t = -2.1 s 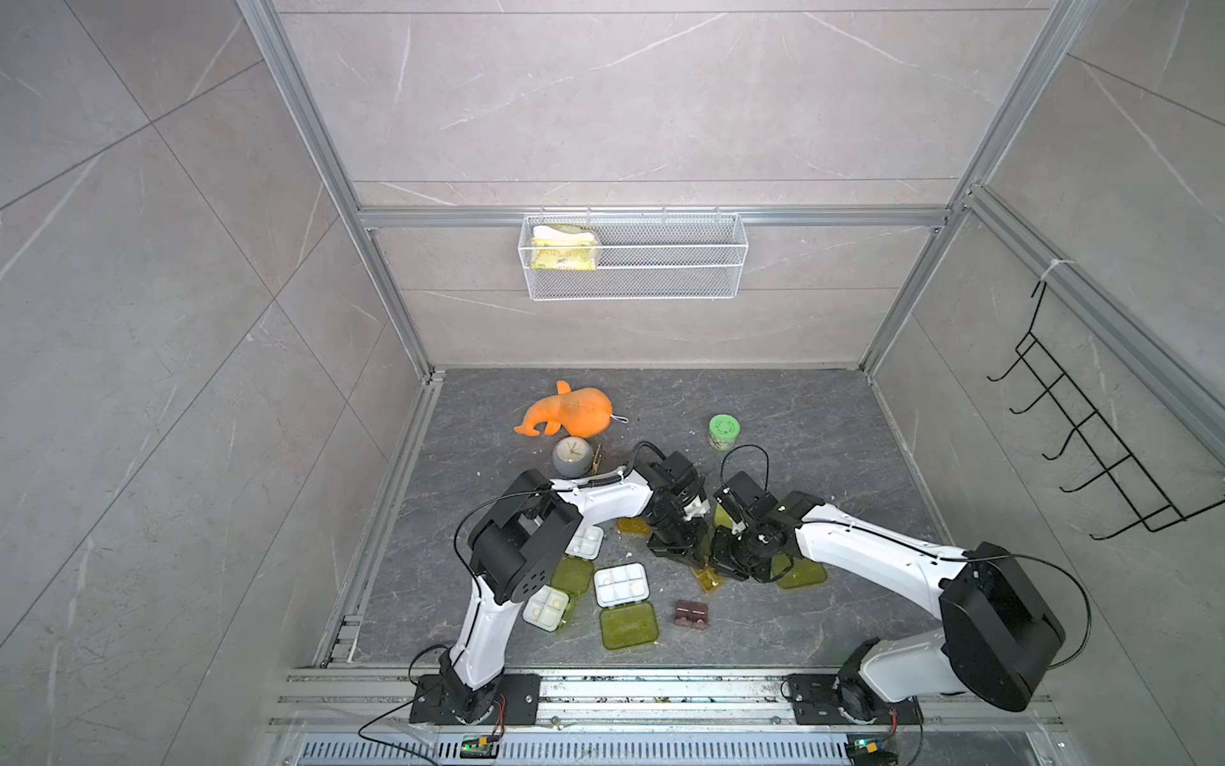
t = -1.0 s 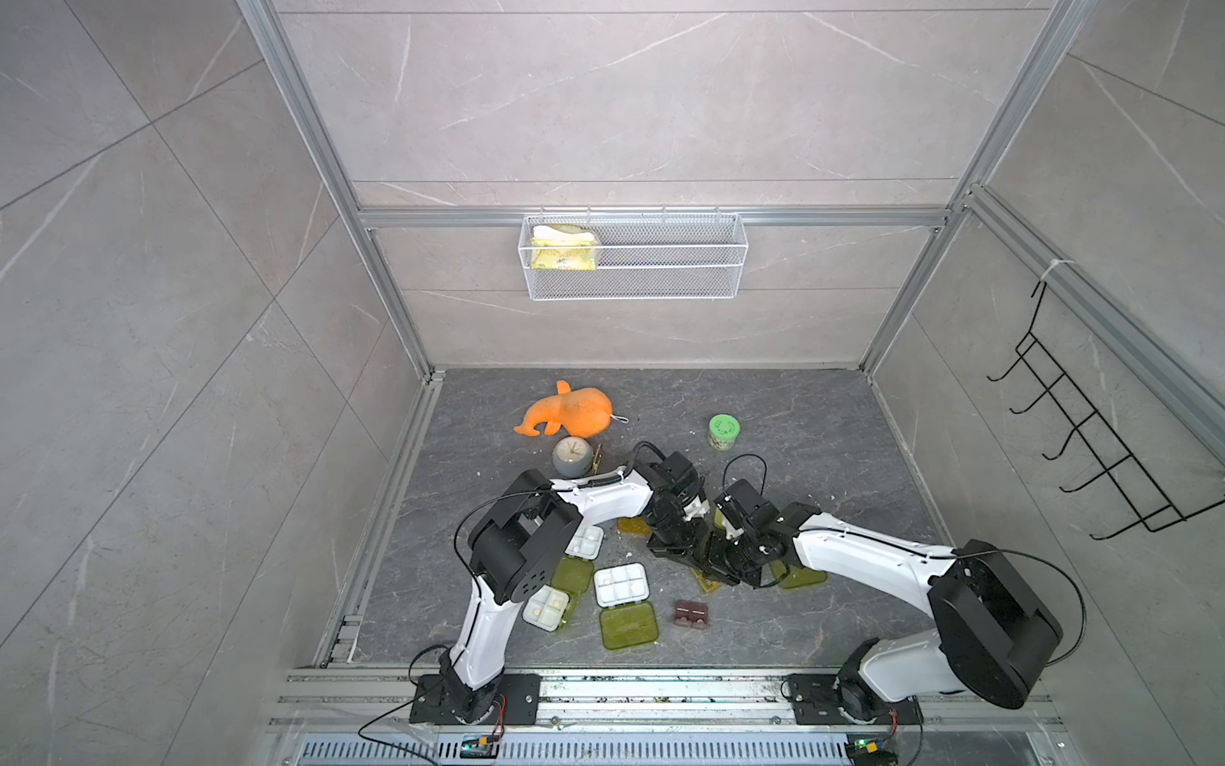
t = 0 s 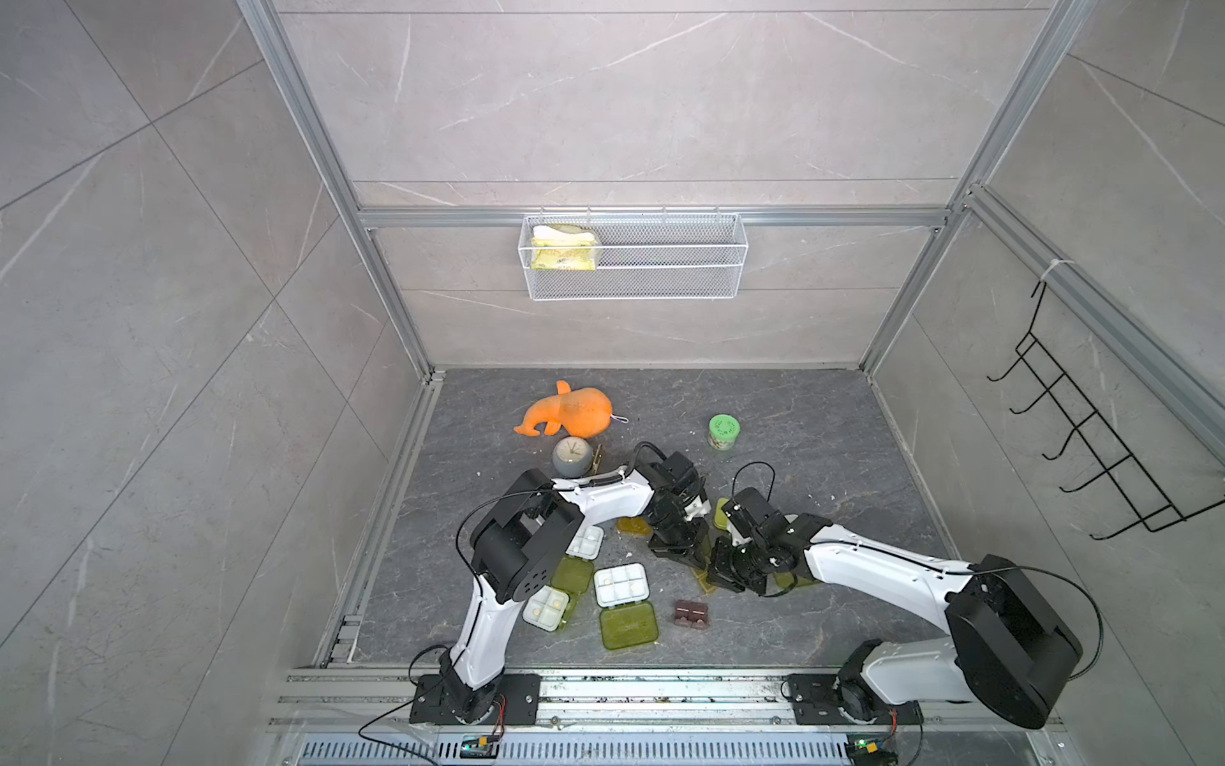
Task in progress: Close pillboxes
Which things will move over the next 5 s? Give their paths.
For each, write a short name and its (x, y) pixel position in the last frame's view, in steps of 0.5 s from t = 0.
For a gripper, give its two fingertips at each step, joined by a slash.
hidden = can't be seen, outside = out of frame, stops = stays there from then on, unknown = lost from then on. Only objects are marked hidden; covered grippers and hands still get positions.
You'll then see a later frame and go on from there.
robot's left gripper: (704, 569)/(705, 569) (705, 568)/(705, 568) (705, 568)/(706, 568) (706, 567)/(707, 567) (705, 561)/(709, 561) (689, 548)/(699, 548) (666, 520)/(683, 517) (674, 502)/(692, 496) stops
robot's right gripper: (709, 581)/(710, 582) (706, 581)/(708, 582) (708, 583)/(710, 584) (710, 583)/(711, 584) (721, 575)/(723, 576) (732, 563)/(734, 563) (718, 519)/(737, 527) (705, 539)/(724, 549) (709, 553)/(728, 564) (705, 550)/(723, 562) (699, 548)/(716, 561)

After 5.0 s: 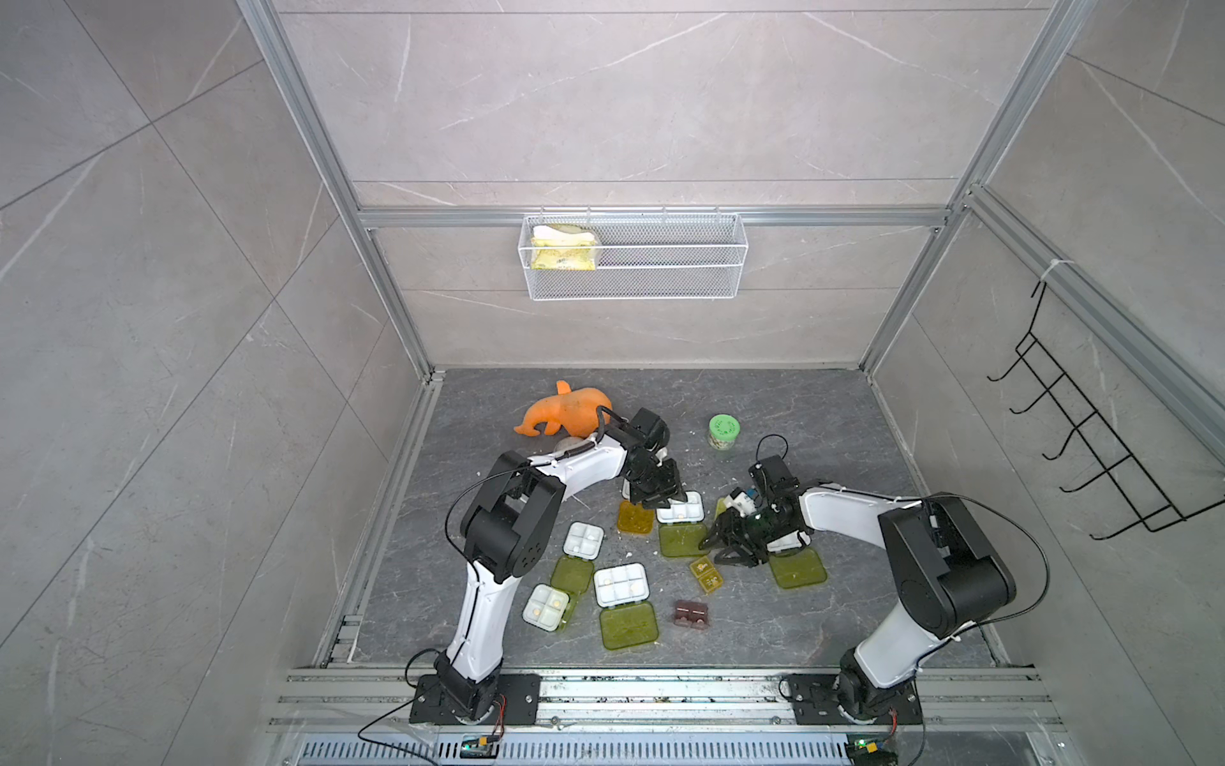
robot's right gripper: (699, 548)/(716, 561) (691, 538)/(705, 552) (691, 533)/(703, 548) (690, 527)/(703, 543) (695, 536)/(709, 551) (688, 534)/(699, 548) (684, 538)/(694, 554) (693, 528)/(706, 541) (698, 525)/(712, 536) (707, 543)/(720, 556) (700, 531)/(712, 544)

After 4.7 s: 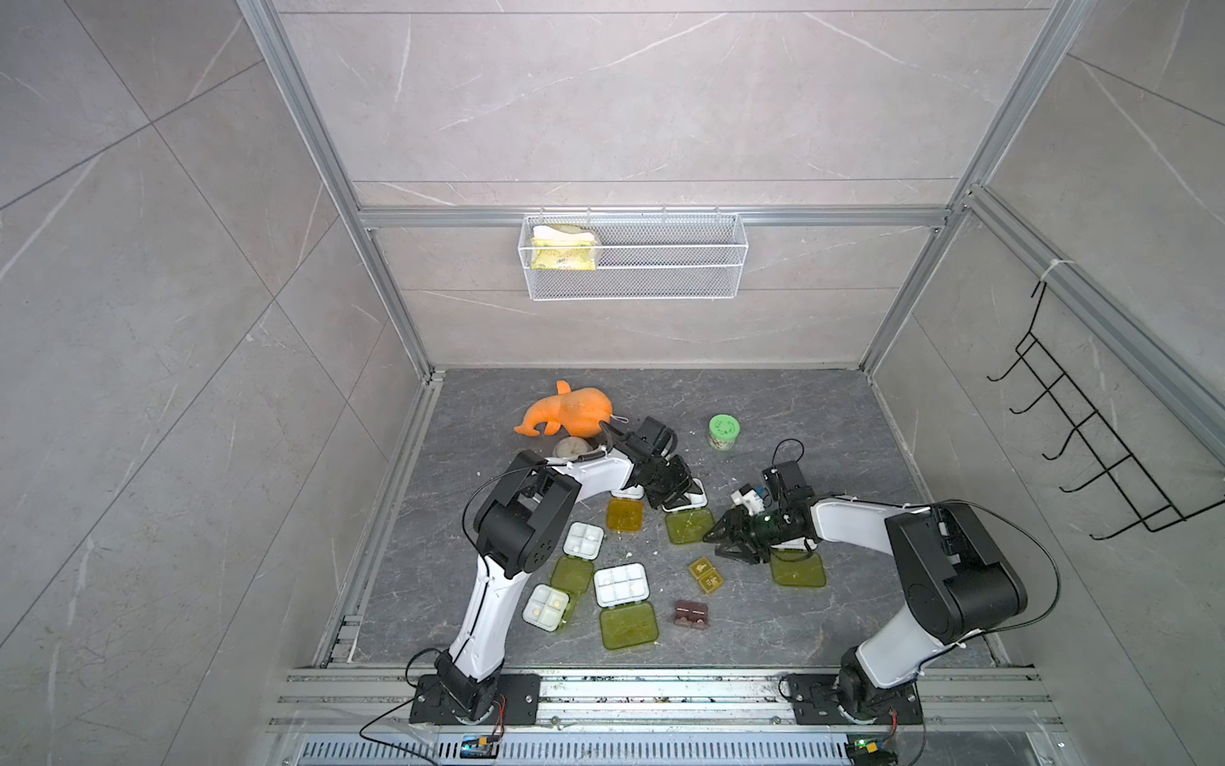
robot's left gripper: (692, 503)/(703, 493) (693, 500)/(704, 491) (693, 497)/(704, 488) (694, 497)/(704, 487) (702, 506)/(713, 497) (699, 513)/(710, 503) (695, 516)/(707, 505) (687, 515)/(700, 502) (682, 500)/(693, 486) (650, 480)/(662, 465) (664, 489)/(678, 477)
robot's right gripper: (704, 540)/(717, 553) (699, 527)/(710, 541) (698, 522)/(707, 536) (700, 518)/(709, 532) (699, 507)/(707, 520) (699, 503)/(710, 517) (699, 504)/(711, 517) (698, 502)/(709, 516) (696, 501)/(707, 515) (686, 488)/(697, 502) (692, 488)/(705, 500)

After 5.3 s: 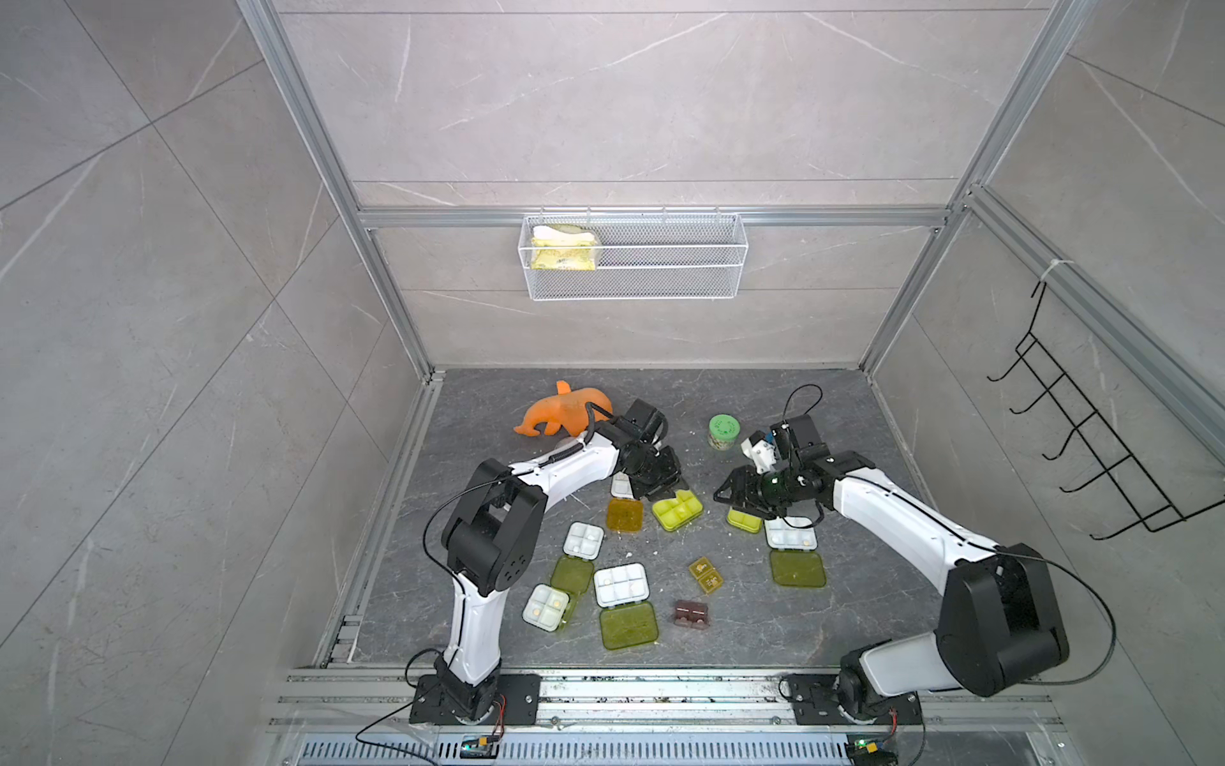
robot's left gripper: (676, 494)/(688, 487) (676, 502)/(681, 500) (676, 504)/(680, 503) (675, 503)/(686, 497) (658, 523)/(673, 514) (655, 522)/(669, 512) (655, 516)/(668, 505) (656, 513)/(669, 502) (656, 512)/(669, 501) (659, 509)/(671, 498) (661, 502)/(669, 494)
robot's right gripper: (714, 497)/(733, 506) (728, 516)/(746, 522) (727, 518)/(744, 523) (715, 515)/(733, 522) (692, 497)/(709, 505) (686, 502)/(704, 510) (680, 500)/(697, 509) (686, 484)/(705, 489) (682, 500)/(700, 508) (681, 506)/(697, 518) (680, 509)/(695, 522)

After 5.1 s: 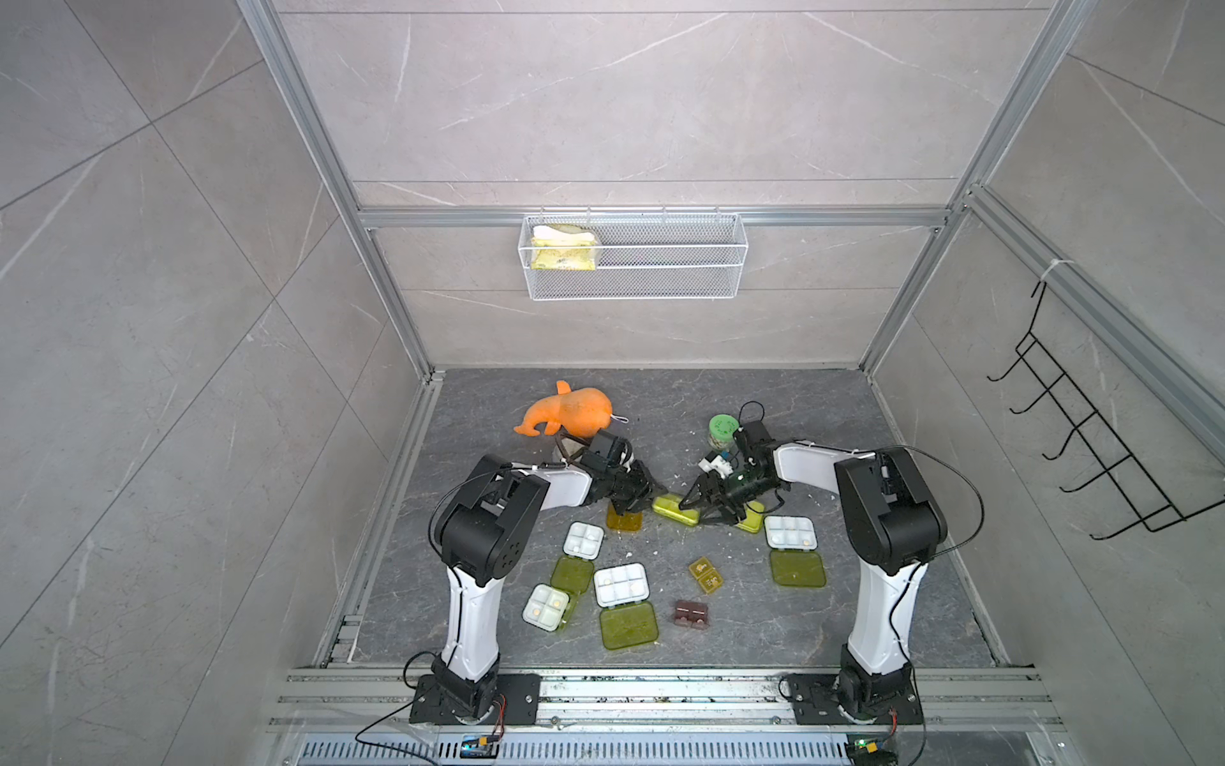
white pillbox with green lid: (794, 552) (794, 552) (794, 552) (794, 552) (794, 552) (794, 552) (785, 556) (768, 565) (766, 567) stops
robot's left gripper: (662, 502)/(669, 494) (668, 501)/(682, 486) (654, 507)/(679, 489) (683, 492)/(713, 478) (722, 537)/(754, 526) (741, 531)/(771, 518) (744, 515)/(772, 499) (723, 518)/(751, 501) (720, 520)/(748, 504) (723, 531)/(753, 517) (722, 535)/(752, 521)
robot's right gripper: (680, 509)/(695, 522) (684, 497)/(703, 506) (706, 490)/(730, 496) (766, 512)/(796, 523) (797, 524)/(829, 540) (791, 521)/(822, 537) (780, 524)/(808, 541) (744, 521)/(768, 536) (766, 519)/(796, 534) (776, 569)/(807, 590) (763, 572)/(790, 595)

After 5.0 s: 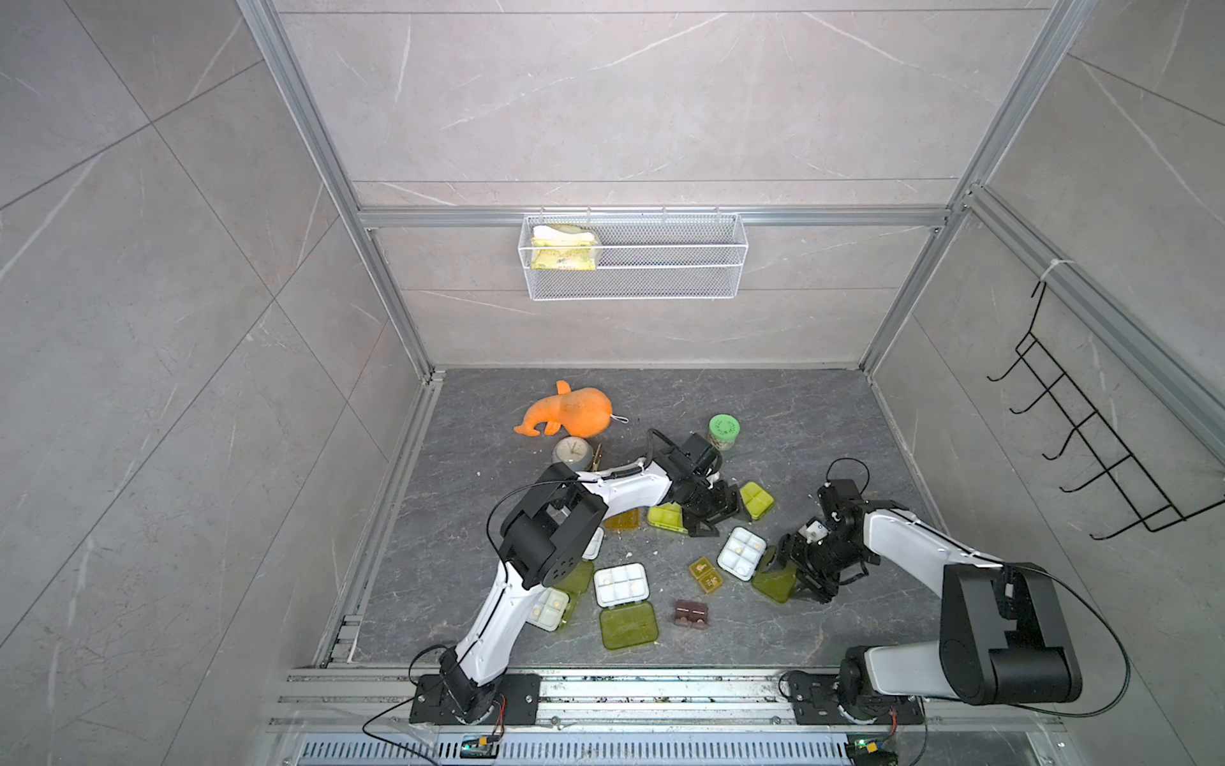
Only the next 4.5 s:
white pillbox with green lid: (758, 565) (748, 555) (748, 550) (748, 548) (744, 547) (740, 546) stops
robot's left gripper: (722, 535)/(752, 521) (721, 533)/(751, 519) (720, 530)/(751, 516) (721, 530)/(751, 516) (722, 531)/(753, 518) (723, 531)/(753, 518) (718, 530)/(749, 516) (705, 513)/(735, 496) (703, 507)/(733, 491) (709, 516)/(736, 503)
robot's right gripper: (763, 572)/(790, 595) (753, 562)/(775, 585) (754, 557)/(777, 579) (756, 554)/(778, 576) (756, 557)/(779, 579) (747, 540)/(768, 560) (734, 533)/(755, 551) stops

